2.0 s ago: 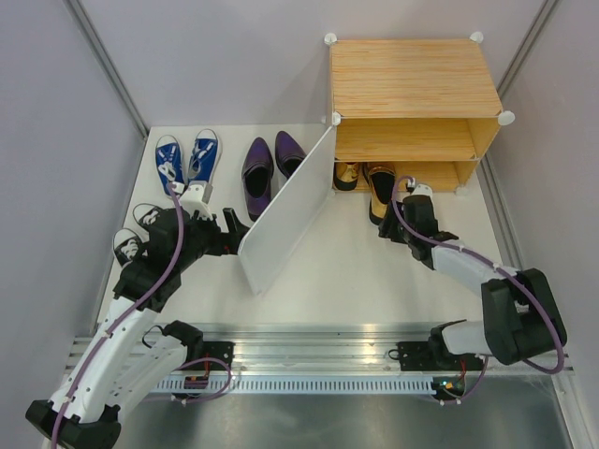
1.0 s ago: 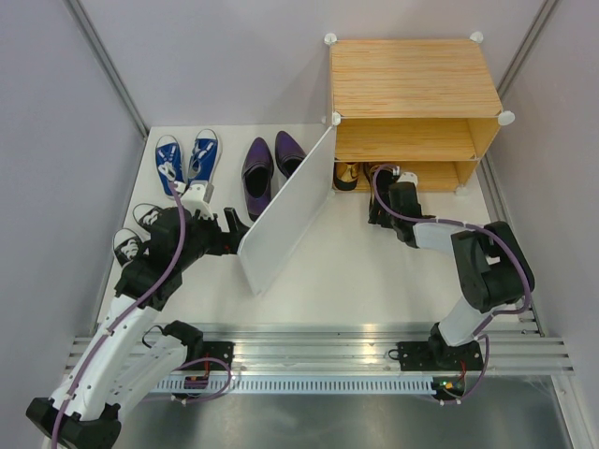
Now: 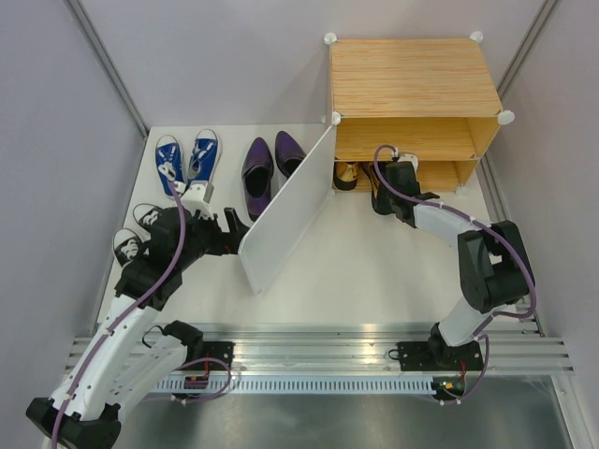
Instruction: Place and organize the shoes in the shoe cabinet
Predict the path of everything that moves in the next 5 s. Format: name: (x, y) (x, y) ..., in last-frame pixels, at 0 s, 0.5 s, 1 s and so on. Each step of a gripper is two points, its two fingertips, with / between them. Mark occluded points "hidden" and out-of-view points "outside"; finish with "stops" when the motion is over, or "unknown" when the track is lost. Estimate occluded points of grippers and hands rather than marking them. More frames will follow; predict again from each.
gold shoe: (377, 180) (377, 181) (377, 181) (377, 177) (375, 169) (375, 166) (375, 166) stops
robot's right gripper: (381, 202)/(395, 203) (375, 198)/(399, 202) (379, 195)/(396, 197) (381, 183)/(398, 186) (380, 176)/(397, 180) (375, 176)/(392, 180) (373, 175)/(389, 179) (366, 173)/(389, 178) (379, 190)/(389, 192) (377, 198)/(378, 198) (375, 180)/(376, 180)

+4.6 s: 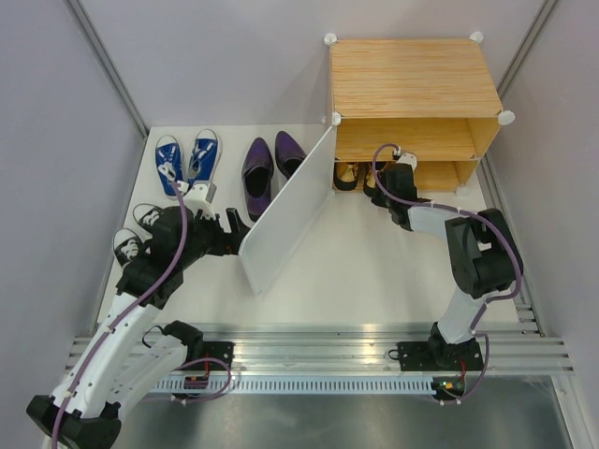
robot's left gripper: (224, 229)/(254, 232) (225, 229)/(254, 232) (224, 229)/(253, 231) (207, 225)/(239, 223) (169, 230)/(202, 217) (149, 249)/(177, 230) (148, 260)/(174, 240) (147, 264)/(172, 243) (141, 268)/(164, 245) (151, 268)/(165, 254) (166, 258)/(167, 257)
robot's right gripper: (376, 192)/(377, 193) (375, 181)/(376, 182) (374, 184)/(383, 186) (379, 196)/(400, 199) (389, 217)/(415, 223) (384, 223)/(408, 227) stops

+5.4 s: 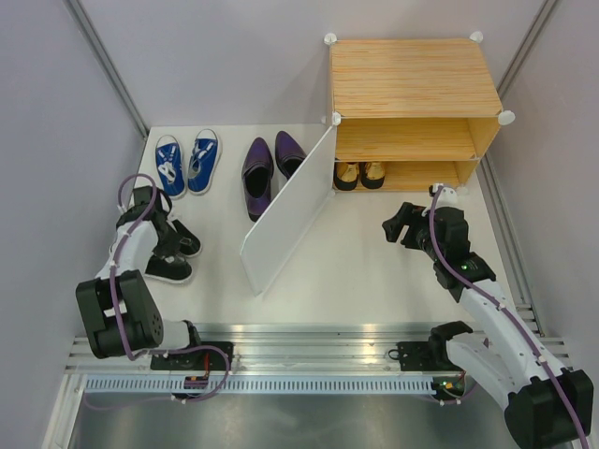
black sneaker: (152, 264) (160, 258) (161, 260) (165, 263) (165, 263) (165, 263) (165, 263) (165, 263) (164, 263) (164, 262) (162, 252)
robot's left gripper: (175, 253)/(175, 253) (172, 245)/(184, 236) (172, 251)/(194, 234) (175, 255)/(199, 240) (170, 255)/(195, 239) (161, 246)/(184, 229) (172, 254)/(186, 235) (178, 258)/(189, 237) (176, 260)/(185, 239) (178, 262)/(184, 250) (182, 252)/(183, 251)

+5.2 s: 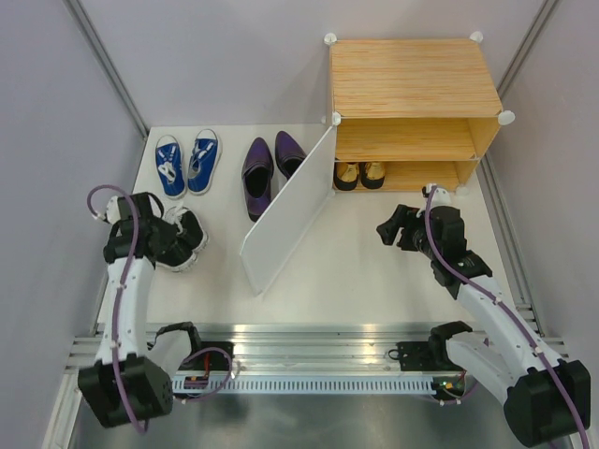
black sneaker: (161, 248) (174, 267) (183, 279) (183, 279) (183, 279) (183, 278) (184, 277) (186, 277) (189, 270) (185, 244) (208, 257)
black sneaker: (185, 229) (194, 238) (199, 243) (199, 243) (199, 243) (200, 243) (200, 243) (202, 242) (205, 233) (213, 232) (226, 259)
robot's left gripper: (171, 235)/(171, 234) (148, 198)/(154, 191) (186, 265)/(201, 248) (191, 280)/(206, 260) (191, 287)/(207, 266) (191, 279)/(206, 259) (197, 281)/(209, 266) (208, 276)/(209, 275) (207, 268)/(208, 267) (188, 241)/(189, 240) (185, 199)/(185, 199)

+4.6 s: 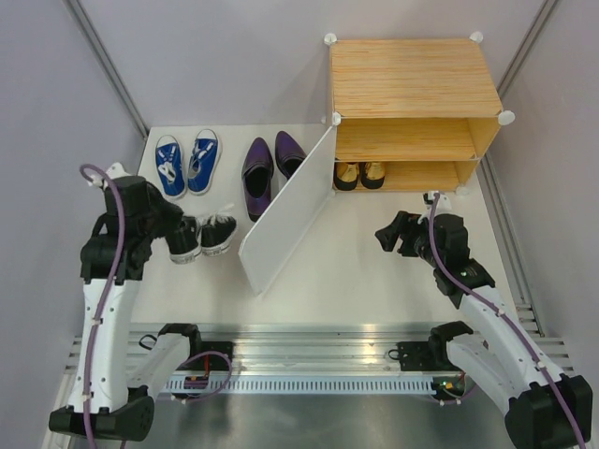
black sneaker: (183, 236) (218, 265) (218, 265) (218, 265) (218, 265) (218, 265) (210, 252) (227, 221) (320, 204) (367, 218) (372, 238)
black sneaker: (216, 234) (230, 268) stops
robot's left gripper: (177, 209)/(178, 209) (193, 229)/(199, 225) (207, 257)/(224, 246) (212, 266)/(229, 254) (191, 237)/(214, 219) (204, 270)/(224, 252) (218, 260)/(218, 260) (179, 188)/(179, 188) (282, 133)/(282, 133) (377, 247)/(377, 247) (369, 229)/(375, 230)
robot's right gripper: (377, 233)/(399, 235) (378, 231)/(400, 233) (378, 232)/(400, 234) (377, 235)/(400, 237) (377, 235)/(399, 237) (377, 236)/(399, 238) (377, 236)/(399, 238) (379, 234)/(401, 237) (446, 188)/(476, 200) (505, 213)/(532, 235) (464, 215)/(493, 234)

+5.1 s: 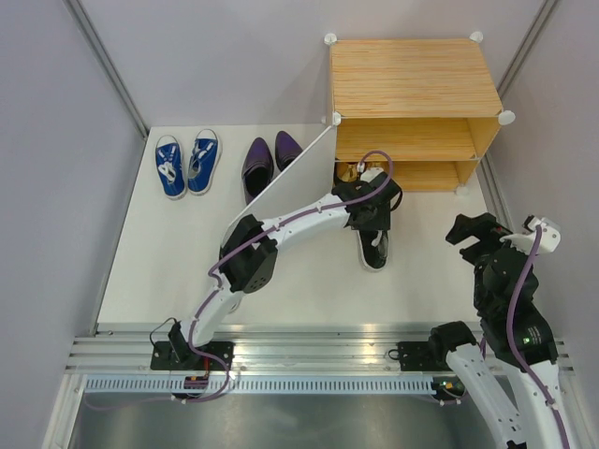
black sneaker: (372, 232) (370, 232) (370, 232) (370, 232) (370, 232) (369, 232) (370, 232) (379, 232) (395, 227) (407, 215) (410, 196)
robot's left gripper: (366, 227)/(384, 227) (377, 230)/(403, 234) (270, 180)/(304, 186) (175, 215)/(210, 212) (169, 217)/(206, 212) (172, 216)/(209, 212) (179, 216)/(216, 213) stops
robot's right gripper: (460, 215)/(490, 233) (446, 223)/(474, 242) (387, 242)/(412, 250) (366, 255)/(395, 258) (360, 244)/(388, 246) (352, 244)/(380, 244) (357, 243)/(380, 245) (361, 244)/(381, 246) (388, 241)/(407, 246) (400, 231)/(420, 236) (399, 194)/(418, 198)

